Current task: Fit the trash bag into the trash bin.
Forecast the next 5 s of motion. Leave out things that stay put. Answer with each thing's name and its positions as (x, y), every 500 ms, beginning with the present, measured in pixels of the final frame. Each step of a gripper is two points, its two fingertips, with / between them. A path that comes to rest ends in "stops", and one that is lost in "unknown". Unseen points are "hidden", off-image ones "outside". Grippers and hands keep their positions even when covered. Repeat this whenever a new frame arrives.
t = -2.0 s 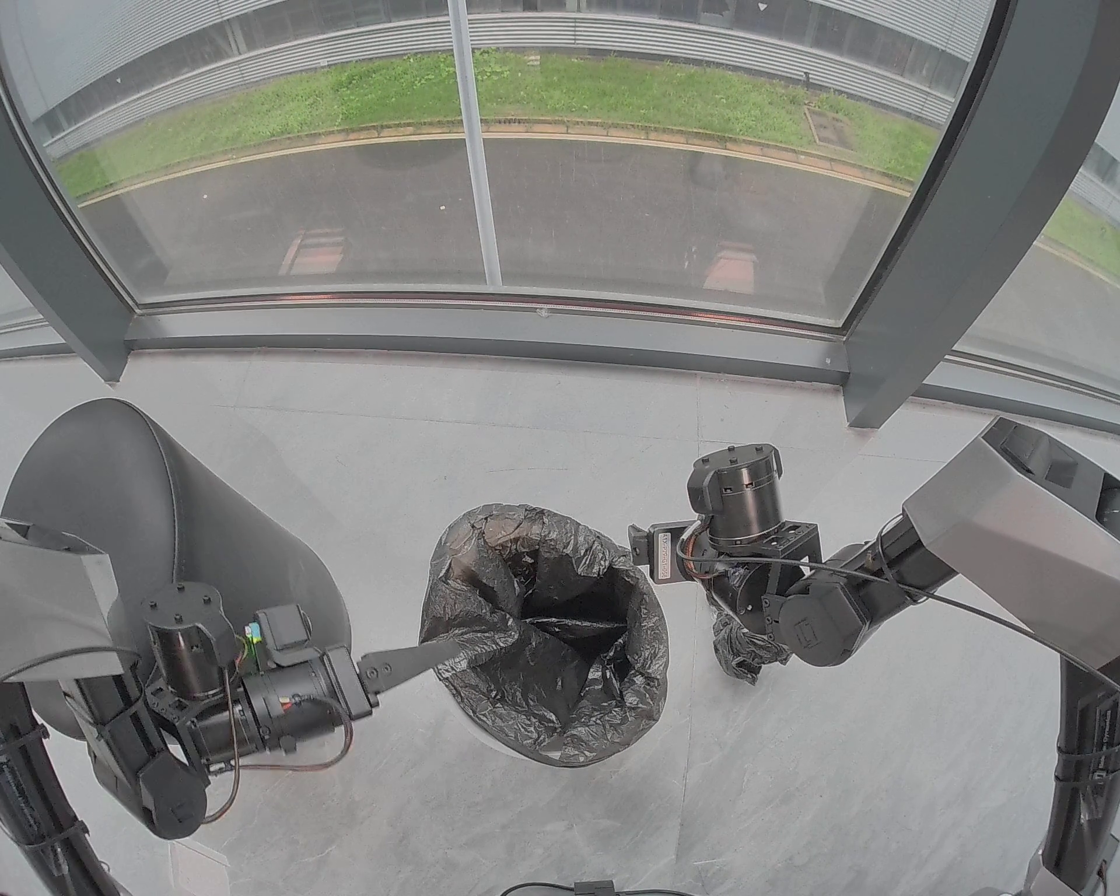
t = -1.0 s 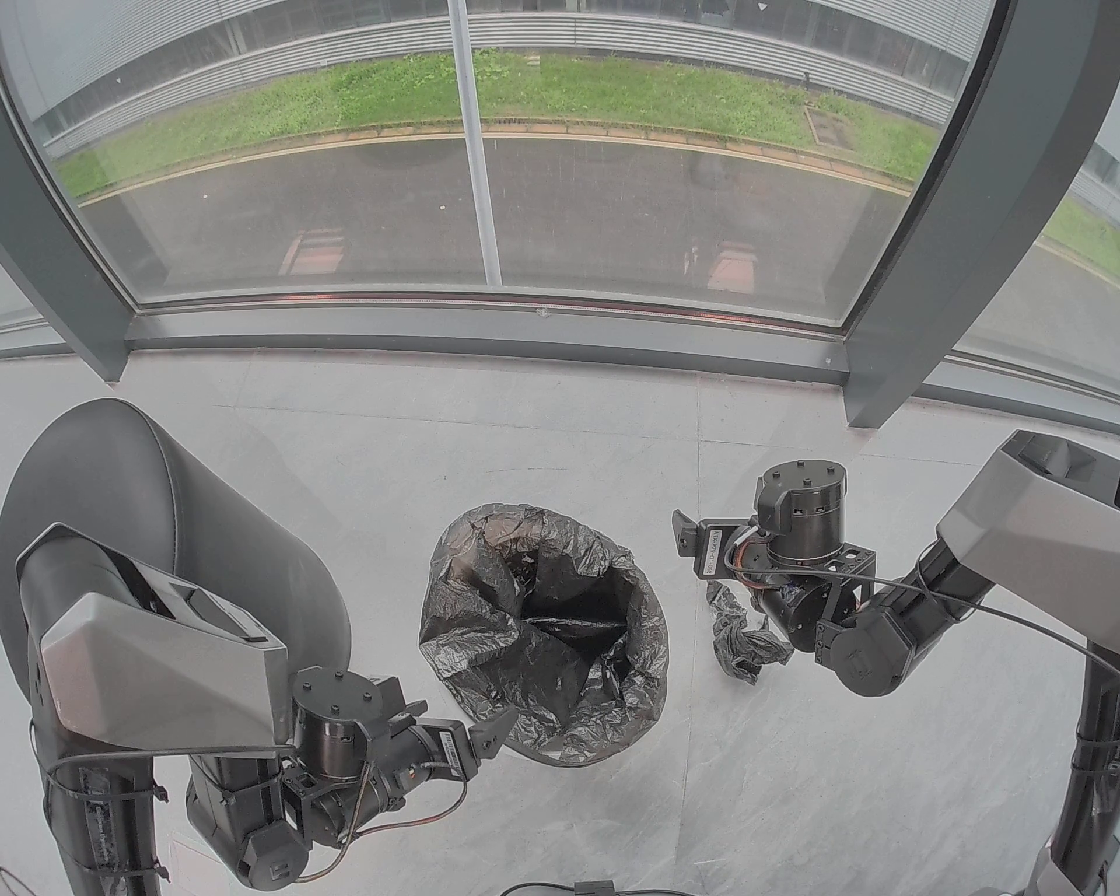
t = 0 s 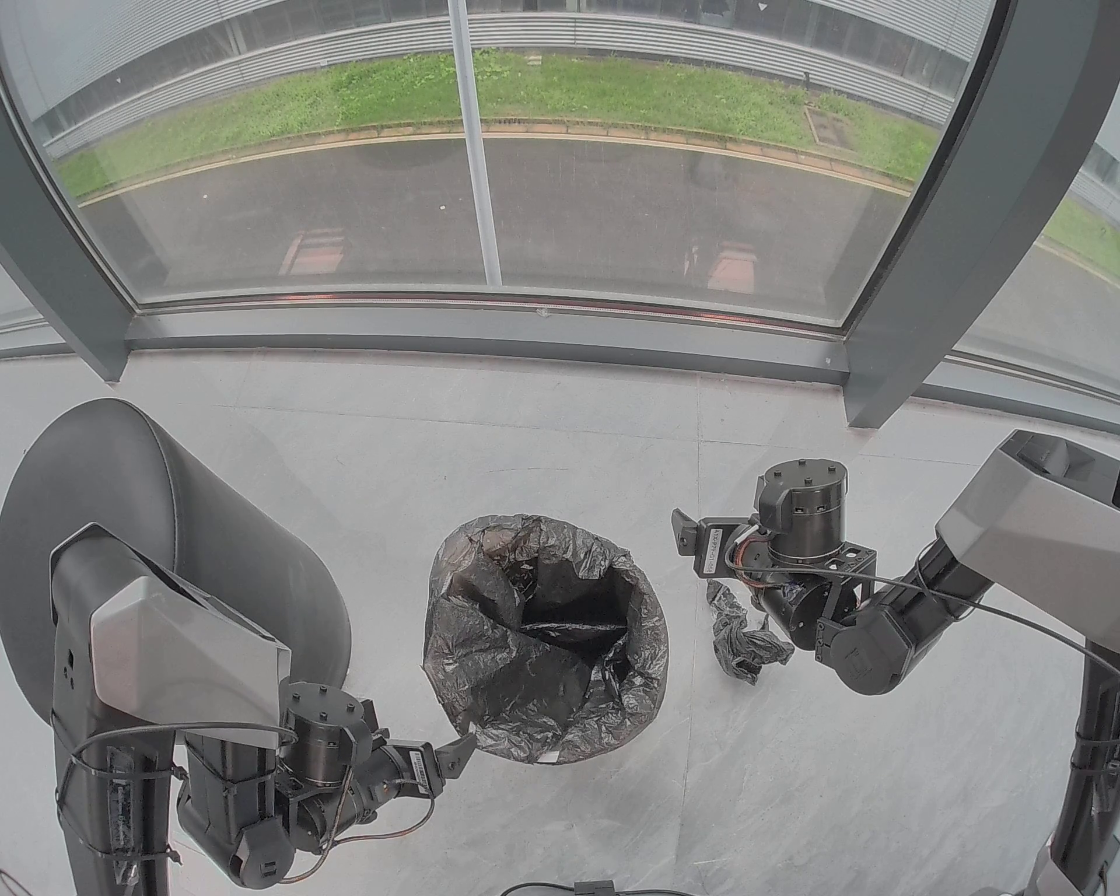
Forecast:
robot's left gripper: (390, 743)/(470, 748) (391, 745)/(468, 748) (375, 740)/(451, 739) (362, 681)/(440, 676) (395, 590)/(476, 601) (398, 556)/(474, 560) (379, 545)/(451, 544) (390, 582)/(457, 570) (403, 588)/(470, 574) (391, 598)/(462, 586) (400, 665)/(472, 659)

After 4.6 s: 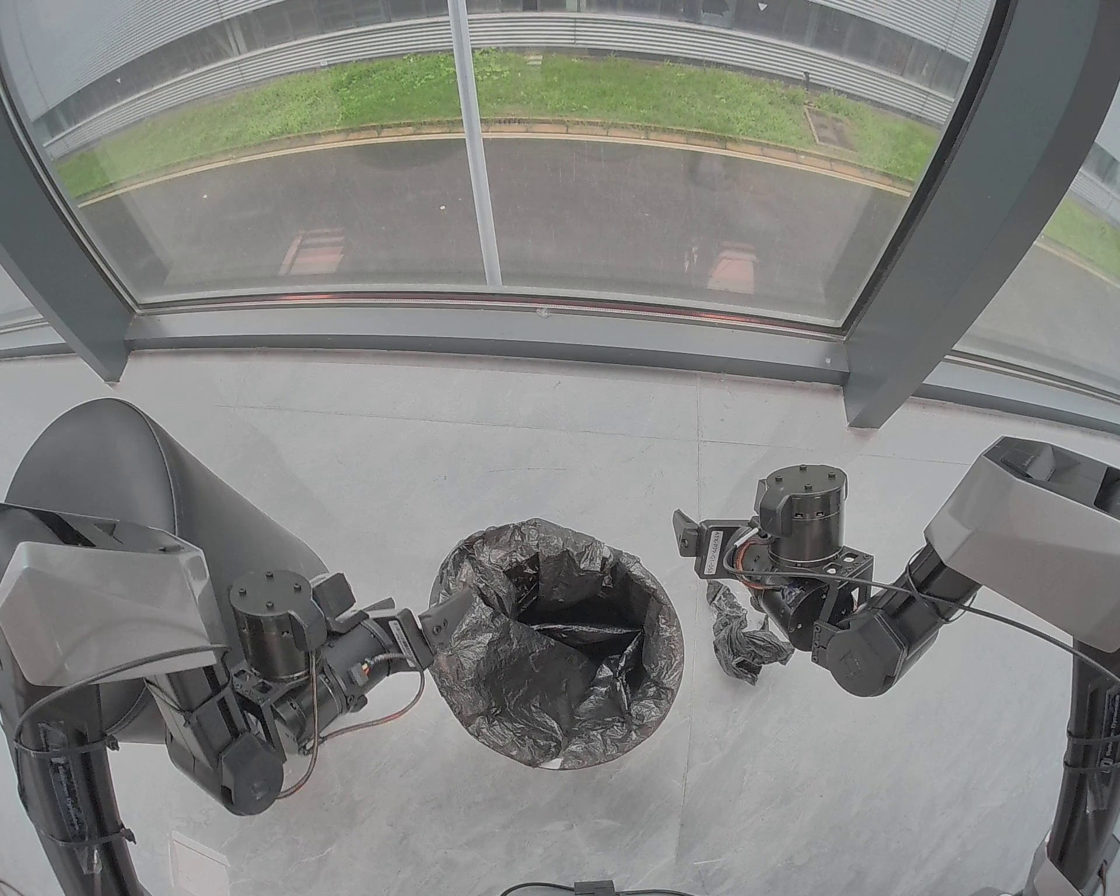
robot's left gripper: (397, 613)/(469, 604) (398, 668)/(470, 661) (384, 665)/(457, 654) (356, 645)/(422, 628) (357, 654)/(424, 638) (363, 650)/(433, 633) (380, 656)/(449, 641) (381, 667)/(449, 651) (376, 665)/(444, 649) (367, 665)/(434, 648) (370, 674)/(437, 658)

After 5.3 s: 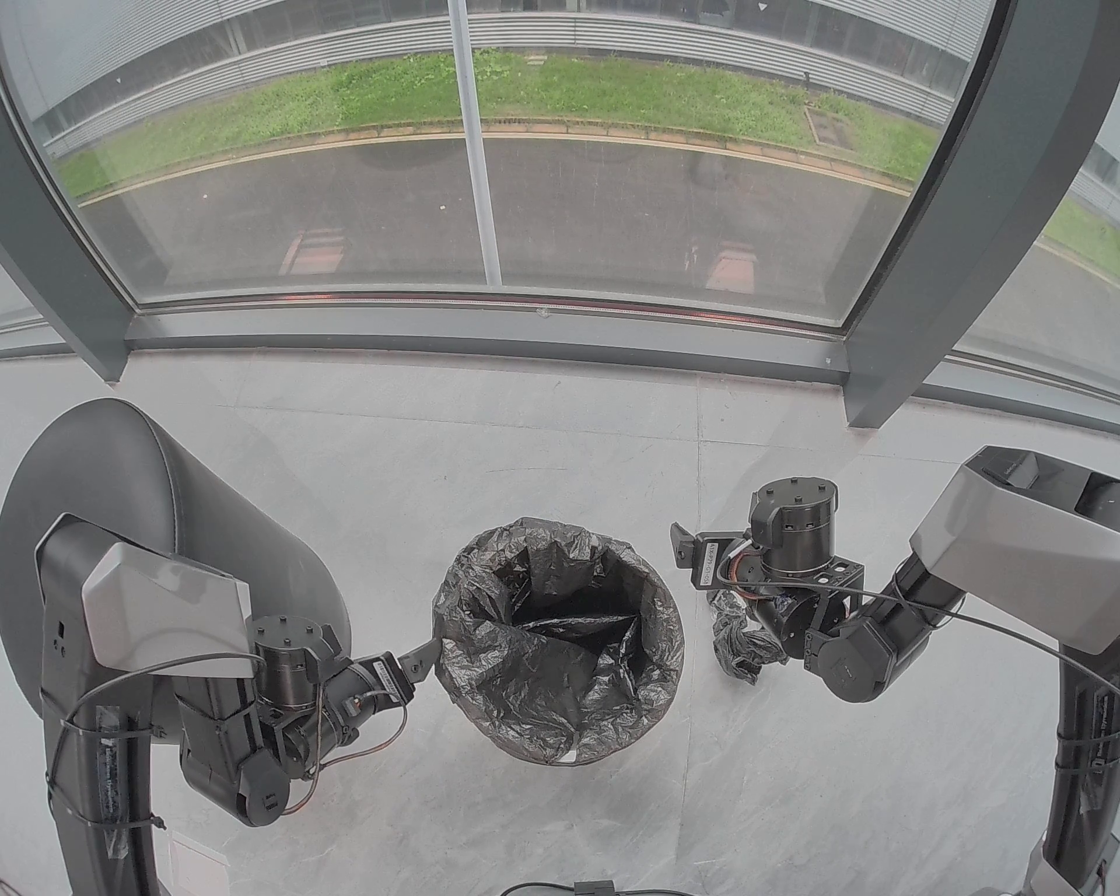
crumpled black bag with white patch: (745, 635) (745, 635) (745, 635) (745, 635) (745, 635) (745, 634) (762, 614) (783, 570) (744, 557) (663, 576) (597, 596)
robot's left gripper: (371, 673)/(437, 656) (323, 558)/(390, 531) (273, 538)/(347, 524) (298, 569)/(374, 559) (308, 580)/(385, 572) (309, 580)/(386, 572) (309, 579)/(386, 571) (303, 572)/(380, 564) (285, 547)/(362, 538) (253, 516)/(328, 504) (250, 518)/(325, 505)
robot's right gripper: (678, 528)/(761, 529) (699, 538)/(778, 526) (720, 549)/(787, 521) (708, 559)/(770, 530) (706, 571)/(765, 543) (707, 577)/(765, 549) (736, 557)/(739, 555) (757, 503)/(761, 502) (738, 429)/(743, 427) (610, 431)/(617, 427) (525, 502)/(531, 498)

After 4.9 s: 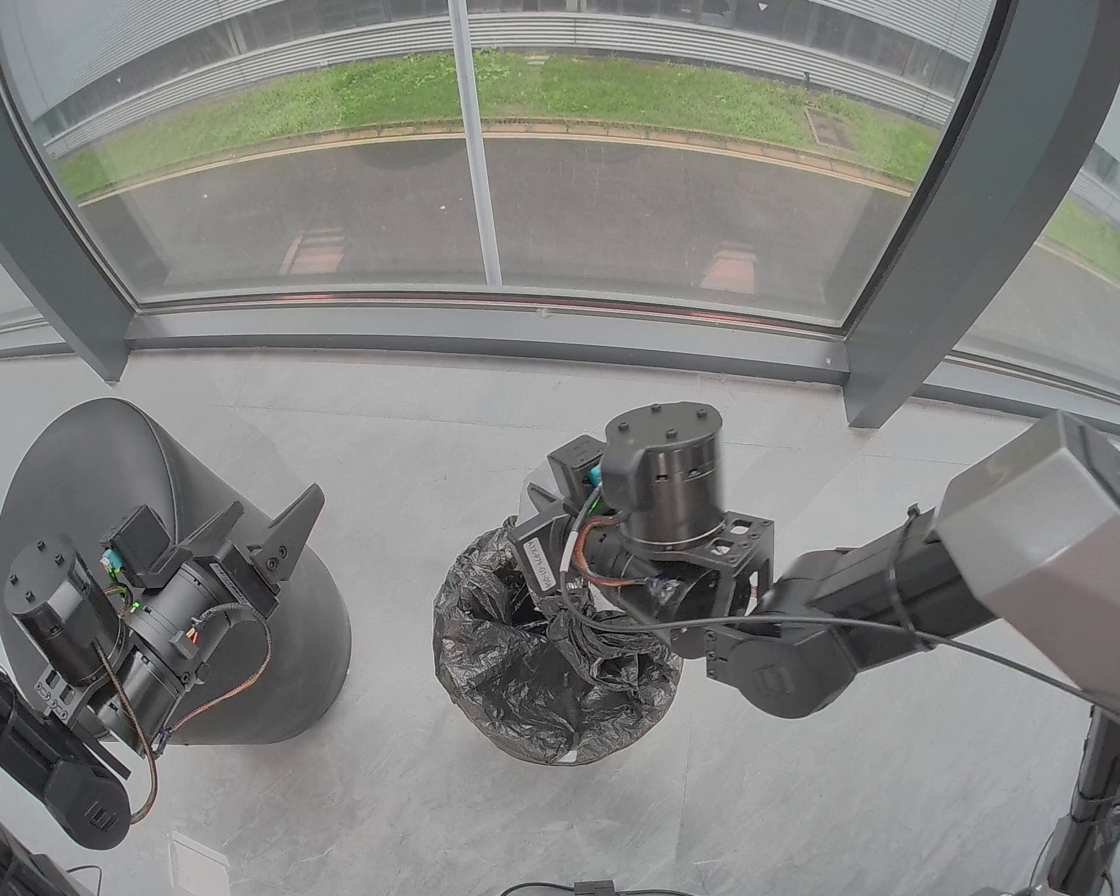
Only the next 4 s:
crumpled black bag with white patch: (599, 592) (590, 615) (582, 638) (574, 662) (574, 663) (574, 665) (574, 675) (572, 662) (571, 651)
robot's left gripper: (249, 516)/(323, 503) (255, 524)/(330, 512) (258, 529)/(333, 517) (258, 529)/(333, 517) (261, 532)/(336, 521) (264, 536)/(340, 525) (268, 541)/(343, 530) (269, 542)/(344, 532) (222, 504)/(319, 521)
robot's right gripper: (535, 490)/(541, 487) (521, 533)/(526, 530) (507, 565)/(548, 541) (486, 589)/(571, 540) (464, 645)/(545, 601) (468, 634)/(543, 597) (483, 649)/(554, 615) (490, 636)/(566, 603) (602, 610)/(702, 568)

